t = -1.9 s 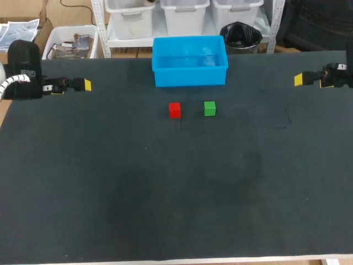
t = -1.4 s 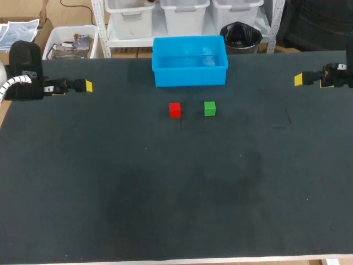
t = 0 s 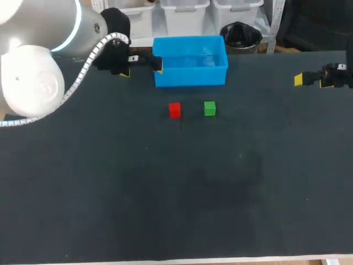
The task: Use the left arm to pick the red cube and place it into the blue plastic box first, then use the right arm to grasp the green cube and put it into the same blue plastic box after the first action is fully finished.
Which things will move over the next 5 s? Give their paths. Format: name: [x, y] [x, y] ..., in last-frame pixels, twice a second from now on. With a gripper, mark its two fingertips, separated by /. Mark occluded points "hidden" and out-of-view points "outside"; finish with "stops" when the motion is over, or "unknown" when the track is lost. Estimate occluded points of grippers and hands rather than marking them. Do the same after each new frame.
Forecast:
robot's left gripper: [128, 73]/[158, 71] [126, 72]/[159, 71] [138, 69]/[173, 69] [146, 60]/[182, 58] [149, 58]/[185, 58] [150, 69]/[185, 69] [155, 78]/[188, 78] [154, 94]/[186, 94] [154, 104]/[185, 103] [153, 109]/[183, 107] [153, 115]/[183, 113]

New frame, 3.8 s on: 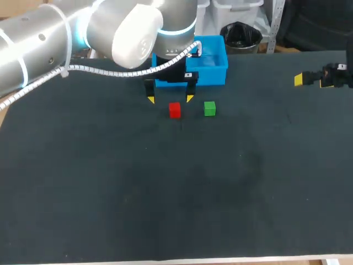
red cube: [175, 110] [175, 110] [175, 110] [173, 111] [173, 109] [169, 93] [167, 76] [164, 52] [166, 36] [167, 36] [166, 43]
robot's left gripper: [153, 101]/[184, 100] [154, 108]/[184, 107] [152, 112]/[182, 110] [157, 116]/[180, 114] [166, 115]/[176, 115] [162, 97]/[173, 97] [159, 80]/[170, 80] [158, 56]/[169, 55] [160, 40]/[170, 37] [162, 41]/[172, 37] [162, 50]/[171, 46]

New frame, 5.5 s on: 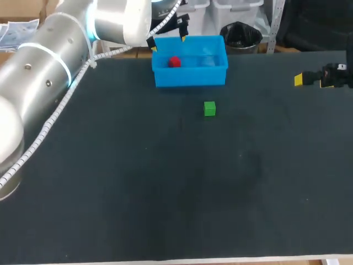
robot's left gripper: [156, 49]/[179, 41] [155, 30]/[185, 24] [149, 34]/[180, 29] [148, 36]/[180, 31] [146, 36]/[176, 38] [134, 35]/[158, 46] [133, 44]/[149, 61] [133, 53]/[142, 72] stops
robot's right gripper: [296, 82]/[320, 84] [296, 82]/[320, 84] [296, 82]/[320, 84] [296, 82]/[320, 84] [296, 82]/[320, 84] [296, 82]/[320, 84] [296, 82]/[320, 84] [296, 82]/[320, 84] [296, 82]/[320, 84] [292, 86]/[316, 86] [272, 80]/[299, 79]

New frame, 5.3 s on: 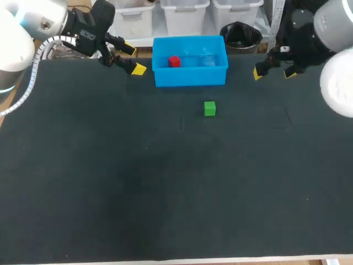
robot's right gripper: [257, 77]/[285, 75] [256, 76]/[285, 74] [252, 75]/[281, 72] [220, 70]/[251, 68] [204, 72]/[237, 71] [196, 72]/[229, 71] [198, 73]/[230, 71] [204, 79]/[237, 77] [199, 80]/[231, 78] [195, 79]/[227, 76] [195, 78]/[227, 76]

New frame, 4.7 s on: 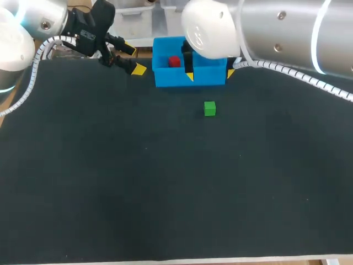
green cube: [210, 109] [210, 109] [210, 109] [210, 109] [210, 109] [210, 109] [210, 109] [210, 100] [208, 78] [207, 57] [205, 35]
robot's right gripper: [195, 78]/[227, 76] [195, 80]/[228, 77] [196, 91]/[227, 89] [196, 101]/[227, 98] [195, 107]/[225, 104] [195, 111]/[224, 108] [202, 113]/[216, 112] [206, 104]/[216, 103] [201, 83]/[212, 81] [195, 62]/[206, 61] [199, 40]/[209, 39]

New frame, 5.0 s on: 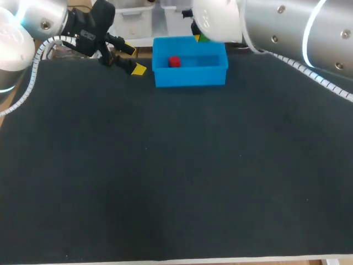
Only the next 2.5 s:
green cube: [205, 35] [208, 24] [207, 24] [209, 31] [207, 43] [197, 64]
robot's right gripper: [199, 40]/[209, 39] [200, 30]/[210, 29] [199, 30]/[208, 29] [203, 37]/[211, 36] [205, 41]/[212, 40] [200, 34]/[221, 32]

